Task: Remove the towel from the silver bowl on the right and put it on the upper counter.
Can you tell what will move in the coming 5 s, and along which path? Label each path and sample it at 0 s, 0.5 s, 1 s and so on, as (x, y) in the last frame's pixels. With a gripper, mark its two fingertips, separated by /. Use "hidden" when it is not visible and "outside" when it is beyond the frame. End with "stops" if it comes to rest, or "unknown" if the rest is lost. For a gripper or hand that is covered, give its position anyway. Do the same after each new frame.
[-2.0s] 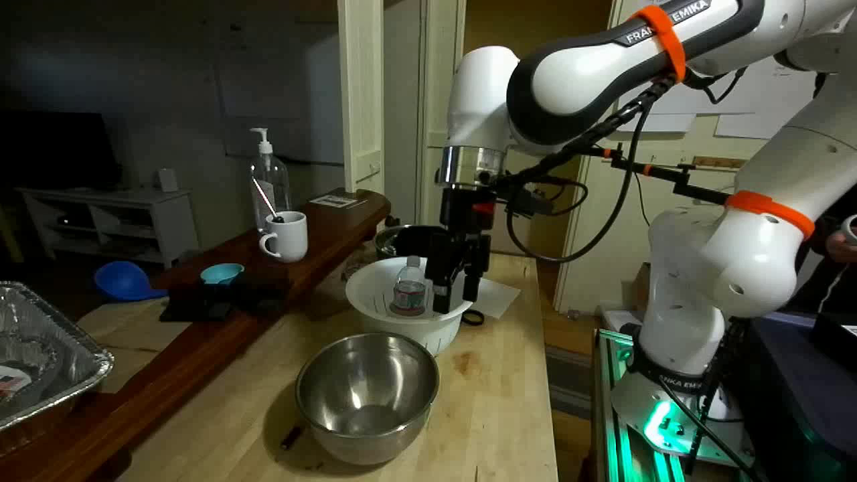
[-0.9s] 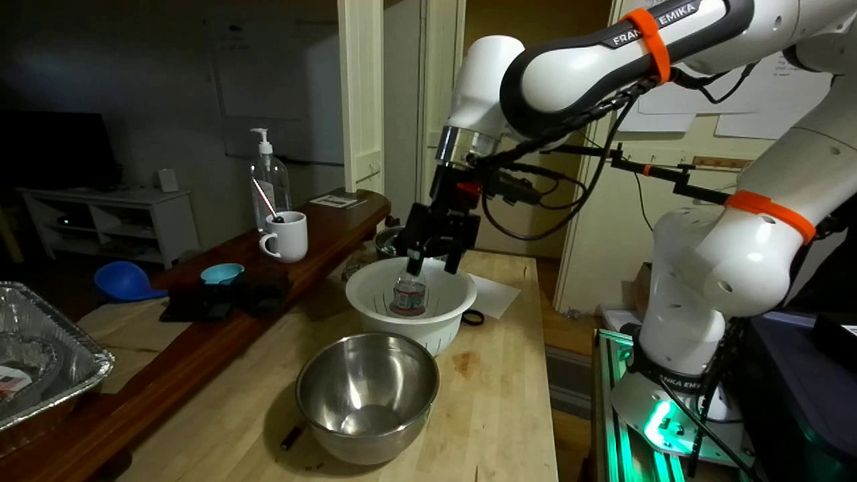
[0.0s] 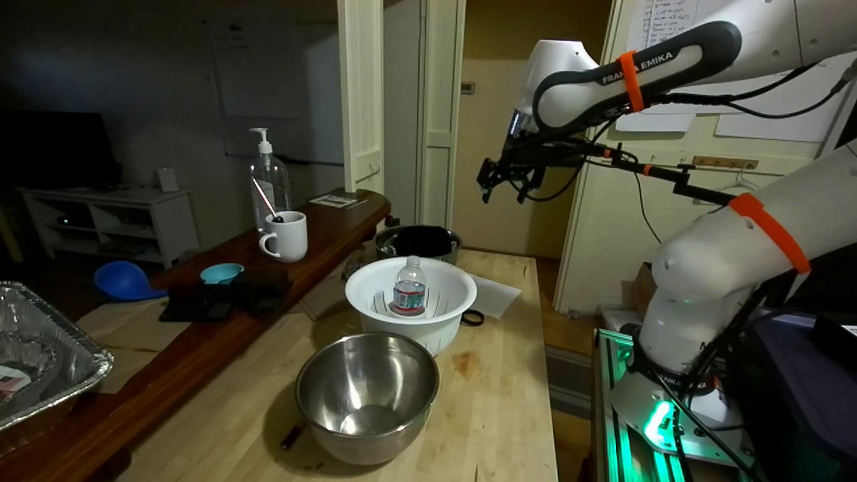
gripper: (519, 202)/(487, 202) (529, 198)/(496, 199) (544, 185)/(514, 187) (515, 163)/(489, 172) (508, 160)/(483, 168) (468, 165)/(444, 173) (424, 194)/(401, 201) (419, 200)/(395, 207) (417, 224)/(391, 228) (417, 233)/(391, 236) (413, 241)/(396, 243)

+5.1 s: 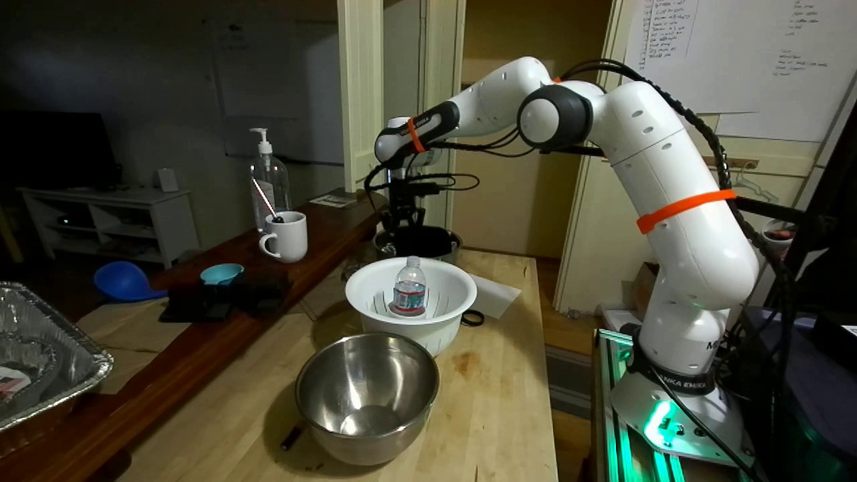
white towel with green stripes: (404, 246) (401, 243) (396, 233) (402, 202) (399, 178) (391, 157) (369, 135) (349, 159) (341, 173) (336, 183) (330, 193)
gripper: (413, 241)/(398, 244) (406, 239)/(403, 239) (400, 206)/(398, 206) (405, 162)/(403, 162) (409, 144)/(406, 144) (402, 117)/(400, 117) (374, 79)/(372, 78) (357, 108)/(355, 107) (345, 132)/(343, 131) (342, 142)/(335, 137) (368, 137)/(348, 127)

